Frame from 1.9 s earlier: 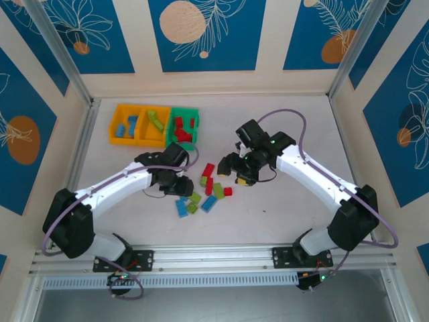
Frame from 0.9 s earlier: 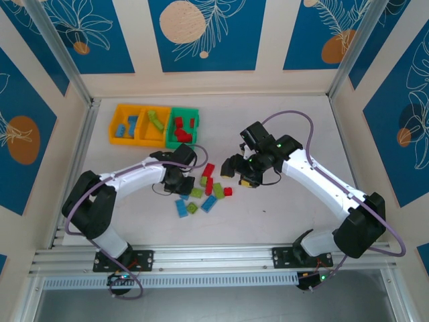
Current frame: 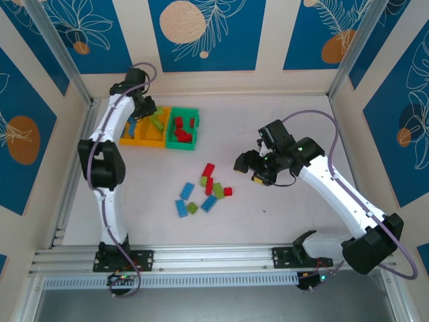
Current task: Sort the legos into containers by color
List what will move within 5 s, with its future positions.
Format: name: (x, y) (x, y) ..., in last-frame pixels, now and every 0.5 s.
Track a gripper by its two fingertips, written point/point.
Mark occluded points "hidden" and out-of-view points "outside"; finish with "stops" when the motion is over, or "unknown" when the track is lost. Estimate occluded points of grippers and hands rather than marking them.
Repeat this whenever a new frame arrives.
green lego brick: (158, 111) (152, 127) hidden hidden hidden (152, 134) stops
long red lego brick: (208, 170) (208, 170) (208, 170) (202, 152) (195, 134) (185, 127) (179, 134) stops
robot's left gripper: (147, 114)/(149, 114) (143, 113)/(150, 110) (171, 142)/(182, 145) (151, 158)/(171, 169) (146, 159)/(168, 170) (146, 166)/(168, 171) (154, 177)/(176, 180) (170, 188)/(192, 192) (179, 194)/(190, 196) (176, 168)/(182, 169) (124, 123)/(130, 120)
robot's right gripper: (237, 170)/(252, 178) (240, 167)/(255, 176) (214, 169)/(231, 174) (202, 171)/(215, 173) (208, 155)/(215, 156) (180, 115)/(188, 116) (187, 113)/(202, 114) (238, 155)/(258, 159) (255, 158)/(276, 164) (255, 158)/(276, 164) (252, 155)/(273, 162)

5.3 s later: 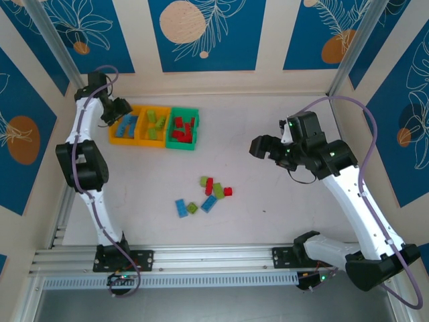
blue lego brick: (182, 208) (182, 208) (180, 209) (178, 210) (176, 211) (145, 161) (123, 123) (124, 120) (125, 116) stops
robot's left gripper: (118, 120)/(128, 113) (123, 128)/(135, 120) (161, 203)/(177, 194) (171, 212)/(188, 204) (175, 213)/(180, 210) (129, 140)/(134, 136) (112, 122)/(122, 114) (117, 124)/(128, 117) (144, 158)/(163, 164) (138, 162)/(163, 173) (139, 165)/(163, 176)
robot's right gripper: (254, 149)/(274, 157) (249, 146)/(268, 155) (241, 151)/(259, 162) (242, 154)/(259, 165) (242, 155)/(260, 166) (243, 155)/(260, 167) (244, 153)/(262, 165) (240, 154)/(257, 165) (204, 173)/(218, 176) (205, 181)/(216, 180) (206, 190)/(214, 189)

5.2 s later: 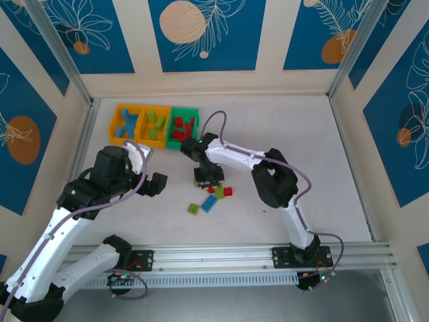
long red lego brick: (210, 185) (184, 133) (181, 123) (185, 122) (189, 122) stops
small green lego brick: (197, 182) (197, 182) (197, 182) (197, 182) (197, 182) (185, 167) (169, 148) (153, 129) hidden (152, 124) (152, 124)
robot's left gripper: (139, 165)/(163, 176) (130, 160)/(157, 167) (139, 177)/(162, 171) (172, 190)/(189, 182) (187, 190)/(203, 181) (195, 184)/(201, 182) (185, 172)/(190, 170) (145, 116)/(152, 111) (152, 130)/(163, 123) (206, 181)/(218, 177) (209, 190)/(221, 186)
robot's right gripper: (209, 187)/(213, 187) (191, 140)/(194, 140) (177, 117)/(188, 118) (218, 117)/(232, 120) (241, 152)/(258, 157) (245, 158)/(263, 164) (246, 158)/(263, 164) (247, 158)/(264, 165) (248, 161)/(265, 169) (252, 158)/(268, 168) (256, 160)/(271, 171)

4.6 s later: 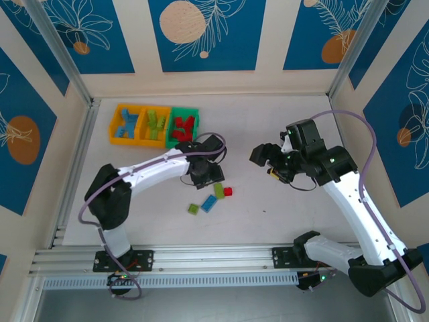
long green lego brick: (219, 191) (219, 191) (216, 194) (196, 180) (150, 128) (151, 133) hidden hidden (150, 133) (150, 133) hidden
small red lego brick: (228, 192) (228, 192) (231, 193) (232, 194) (232, 194) (232, 194) (232, 194) (232, 194) (243, 146) hidden hidden
blue lego brick: (209, 203) (209, 203) (208, 204) (200, 206) stops
robot's left gripper: (206, 184)/(218, 180) (209, 191)/(221, 187) (209, 193)/(218, 191) (194, 182)/(197, 181) (145, 125)/(148, 123) (139, 117)/(152, 109) (163, 131)/(186, 133) (176, 156)/(197, 169) (174, 152)/(195, 165) (164, 153)/(188, 160) (170, 152)/(193, 156)
robot's right gripper: (253, 159)/(268, 170) (256, 160)/(271, 172) (255, 161)/(271, 172) (255, 160)/(270, 172) (254, 161)/(270, 173) (259, 165)/(275, 176) (243, 174)/(260, 179) (225, 195)/(240, 194) (226, 186)/(231, 184) (243, 145)/(260, 149) (259, 105)/(273, 115)

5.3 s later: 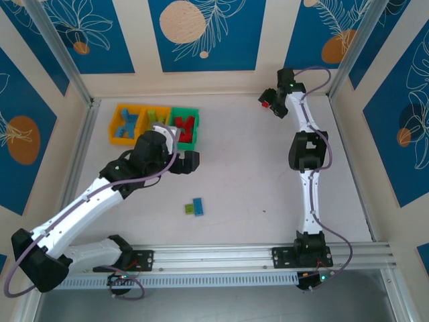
small red lego brick: (265, 103) (265, 103) (265, 103) (257, 106) (250, 109) (246, 110) (245, 110) (246, 111) (234, 112) (200, 110) (179, 122)
robot's left gripper: (173, 152)/(196, 156) (179, 148)/(203, 152) (184, 145)/(208, 148) (185, 145)/(209, 148) (185, 143)/(209, 146) (185, 144)/(209, 147) (185, 144)/(208, 148) (181, 140)/(204, 143) (174, 137)/(197, 139) (155, 126)/(178, 124) (156, 151)/(177, 150)
robot's right gripper: (262, 102)/(275, 112) (261, 95)/(272, 106) (264, 95)/(270, 103) (258, 104)/(261, 108) (245, 131)/(249, 133) (244, 100)/(257, 108) (243, 104)/(249, 107) (243, 108)/(249, 111) (243, 113)/(247, 115) (195, 106)/(198, 108) (179, 115)/(188, 119)

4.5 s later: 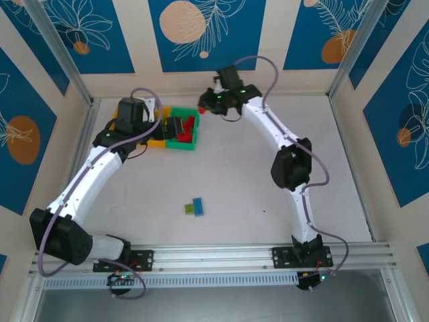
small red lego brick: (202, 109) (180, 121) (179, 123) (179, 123) (179, 123) (179, 123) (179, 123) (179, 123) (179, 123) (179, 123) hidden
blue lego brick: (198, 207) (198, 207) (198, 207) (198, 207) (181, 180) (147, 129) (141, 124) (136, 122) (132, 120) stops
robot's left gripper: (156, 126)/(178, 124) (155, 149)/(176, 148) (185, 193)/(203, 193) (189, 202)/(207, 202) (197, 201)/(204, 201) (146, 126)/(152, 123) (120, 109)/(129, 102) (118, 125)/(128, 118) (113, 169)/(132, 162) (117, 182)/(140, 175) (131, 171)/(151, 163)
robot's right gripper: (201, 105)/(205, 107) (178, 116)/(187, 119) (231, 117)/(244, 125) (254, 151)/(267, 161) (261, 154)/(273, 163) (260, 150)/(272, 160) (255, 147)/(268, 157) (203, 177)/(221, 176) (184, 218)/(202, 207) (191, 211)/(198, 208) (176, 156)/(182, 155)

